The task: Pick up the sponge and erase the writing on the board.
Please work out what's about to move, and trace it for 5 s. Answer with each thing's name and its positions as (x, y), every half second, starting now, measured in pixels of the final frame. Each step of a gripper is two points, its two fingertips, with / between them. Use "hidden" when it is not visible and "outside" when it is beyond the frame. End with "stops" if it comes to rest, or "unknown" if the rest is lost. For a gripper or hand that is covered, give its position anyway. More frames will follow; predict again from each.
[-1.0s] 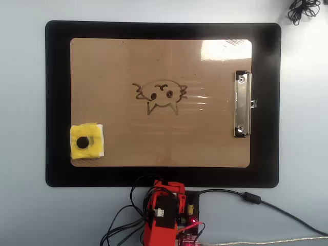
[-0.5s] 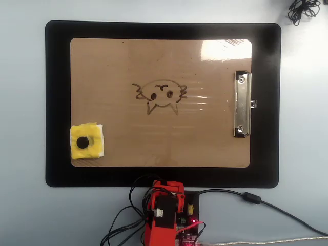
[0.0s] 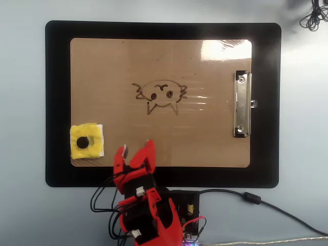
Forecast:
yellow sponge with black knob: (87, 141) (87, 141) (87, 141) (87, 141) (87, 142) (116, 130) (159, 128) (177, 108) (177, 92) (180, 90) (186, 86)
red robot gripper: (125, 146)/(149, 140) (57, 130)/(78, 116) (64, 137)/(83, 122) (71, 144)/(87, 128) (75, 143)/(86, 131) (106, 126)/(117, 119) (151, 120)/(163, 118) (172, 95)/(182, 94) (173, 78)/(183, 78) (177, 77)/(186, 77) (184, 73)/(194, 74)

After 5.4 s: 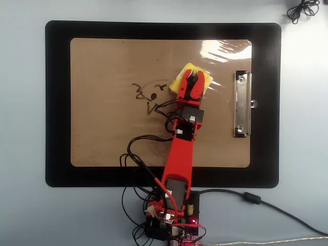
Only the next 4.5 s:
yellow sponge with black knob: (191, 83) (181, 96) (171, 109) (163, 118) (155, 117) (145, 96) (129, 88) (110, 114) (91, 140) (90, 147)
red robot gripper: (190, 70)/(199, 71) (179, 84)/(189, 84) (169, 97)/(178, 97) (159, 107)/(168, 106) (151, 105)/(160, 105) (139, 85)/(148, 84) (122, 77)/(131, 74) (101, 104)/(110, 100) (81, 130)/(89, 125) (73, 142)/(88, 132)

